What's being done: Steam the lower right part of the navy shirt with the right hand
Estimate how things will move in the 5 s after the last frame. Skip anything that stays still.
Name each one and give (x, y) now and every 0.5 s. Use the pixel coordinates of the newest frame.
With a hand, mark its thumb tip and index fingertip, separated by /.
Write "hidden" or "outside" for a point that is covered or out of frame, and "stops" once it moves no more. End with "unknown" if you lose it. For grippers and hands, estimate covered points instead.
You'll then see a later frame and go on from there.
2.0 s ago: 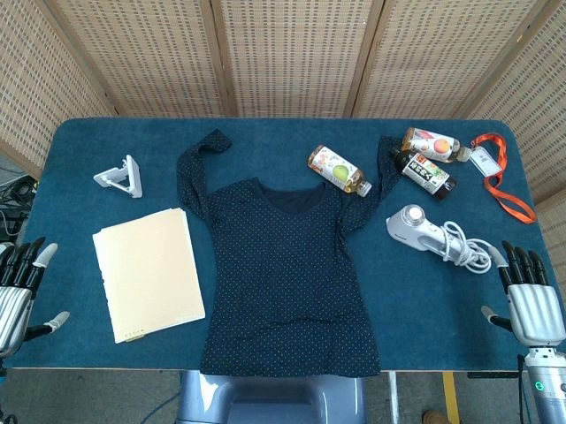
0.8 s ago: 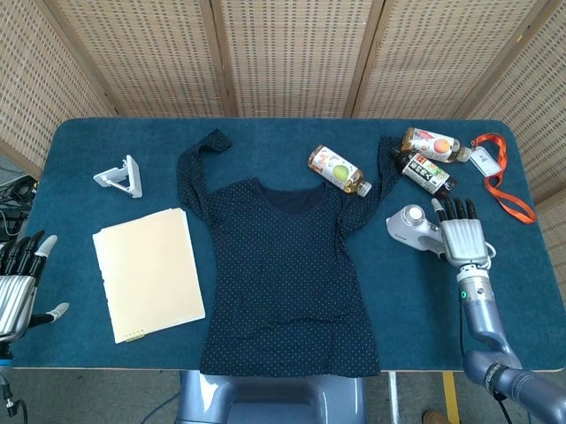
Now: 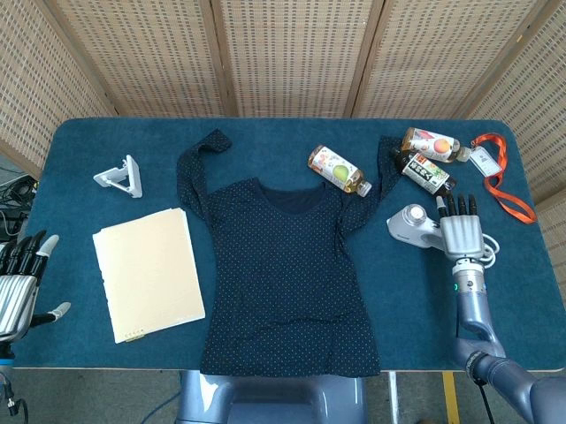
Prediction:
white handheld steamer: (433, 235) (432, 228) (431, 227) (420, 218) (403, 203) (343, 217) (303, 243) (310, 246) (352, 241) (342, 248) (307, 264)
right robot hand: (445, 244)/(439, 197) (438, 232)/(432, 186) (436, 230)/(432, 185) (427, 223)/(424, 197) (417, 212)/(413, 190) (358, 225)/(348, 205) (307, 249)/(296, 229) (315, 254)/(304, 235) (359, 249)/(351, 230) (348, 256)/(339, 238) (312, 271)/(300, 252)

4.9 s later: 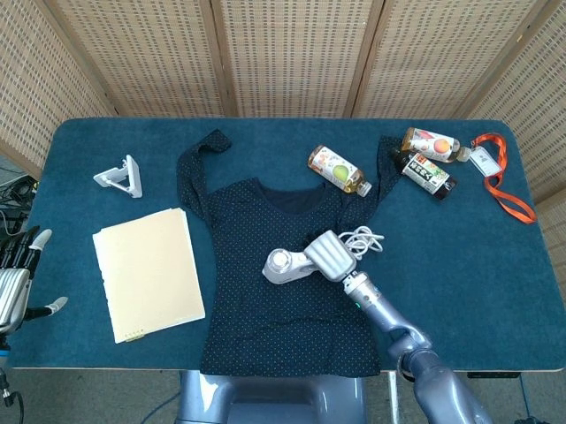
white handheld steamer: (312, 260) (285, 279) (302, 276) (356, 256) (359, 261) (325, 286) (311, 306) (343, 281) (368, 267) (357, 286) (340, 312)
left robot hand: (66, 299)/(50, 231) (65, 298)/(48, 231) (65, 299)/(50, 231) (69, 299)/(54, 231) (70, 299)/(56, 231) (71, 299)/(58, 232) (73, 300)/(61, 232) (75, 302)/(64, 234) stops
right robot hand: (317, 268)/(306, 248) (288, 286)/(276, 268) (307, 280)/(295, 261) (365, 262)/(353, 242) (366, 267)/(354, 246) (333, 291)/(320, 274) (319, 310)/(306, 291) (352, 285)/(341, 266) (378, 271)/(367, 252) (366, 291)/(353, 273) (350, 316)/(337, 298)

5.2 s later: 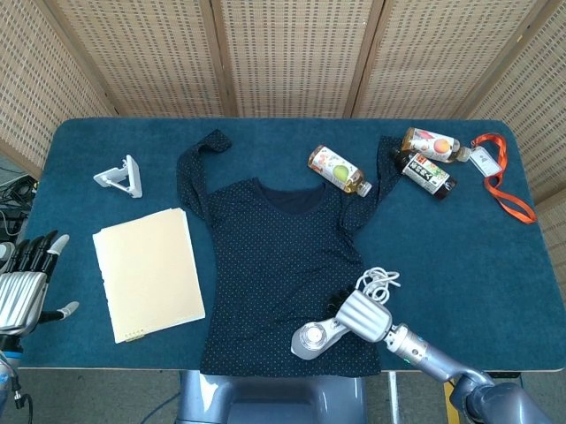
white handheld steamer: (336, 321) (356, 303) (383, 266) (410, 223) (429, 219) (434, 222) (437, 228) (439, 237) (440, 243) stops
left robot hand: (77, 303)/(67, 236) (75, 303)/(64, 235) (74, 302)/(62, 234) (74, 301)/(62, 233) (75, 300)/(64, 233) (76, 299)/(65, 232) (80, 301)/(70, 234) (82, 308)/(74, 241) (81, 314)/(72, 246) (78, 317)/(67, 249) (75, 319)/(63, 251)
right robot hand: (347, 323)/(333, 306) (367, 305)/(354, 287) (394, 269)/(384, 249) (422, 227)/(415, 205) (436, 222)/(429, 199) (439, 223)/(433, 197) (441, 229)/(436, 192) (440, 240)/(437, 192) (439, 249)/(431, 196) (436, 255)/(422, 202) (454, 265)/(438, 212)

